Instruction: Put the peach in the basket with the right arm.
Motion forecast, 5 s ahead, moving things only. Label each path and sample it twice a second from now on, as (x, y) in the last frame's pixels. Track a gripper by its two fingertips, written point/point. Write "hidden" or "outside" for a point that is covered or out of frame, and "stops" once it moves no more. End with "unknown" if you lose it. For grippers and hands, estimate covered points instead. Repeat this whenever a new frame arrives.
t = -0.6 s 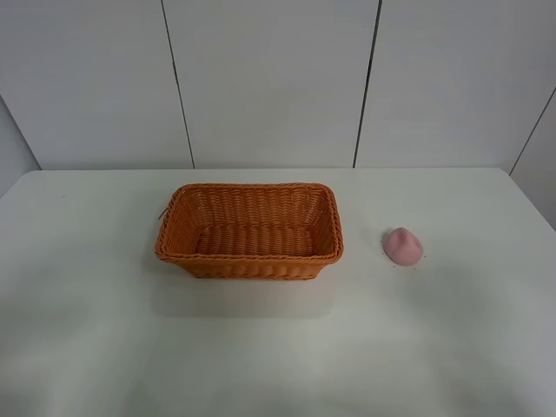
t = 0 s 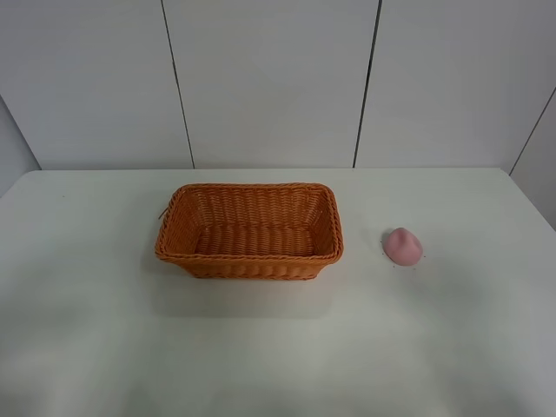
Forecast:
pink peach: (403, 247) (403, 247) (403, 247) (403, 247) (403, 247) (404, 246) (413, 206) (393, 177) (340, 199) (287, 221) (254, 238)
black robot gripper: outside outside (430, 217)/(494, 216) (390, 222)/(445, 218) (384, 245)/(436, 241) (387, 254)/(424, 249) (408, 213)/(420, 205) (387, 186)/(399, 177) (333, 208)/(346, 198) (278, 230)/(293, 219) (238, 232)/(273, 215)

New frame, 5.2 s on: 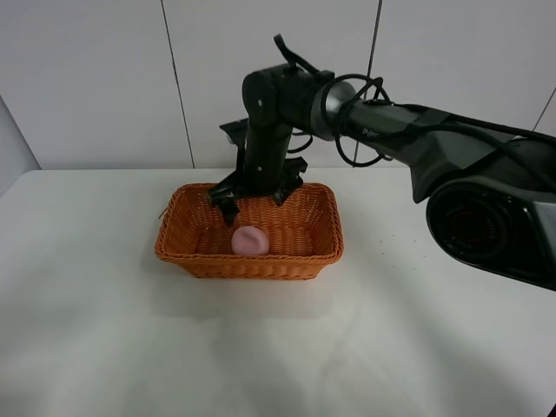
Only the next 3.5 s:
black robot gripper: (229, 226)/(279, 205) (249, 162)/(302, 148) (341, 125)/(394, 122) (399, 160)/(456, 157) (456, 195)/(519, 193) (488, 215)/(554, 213) outside outside

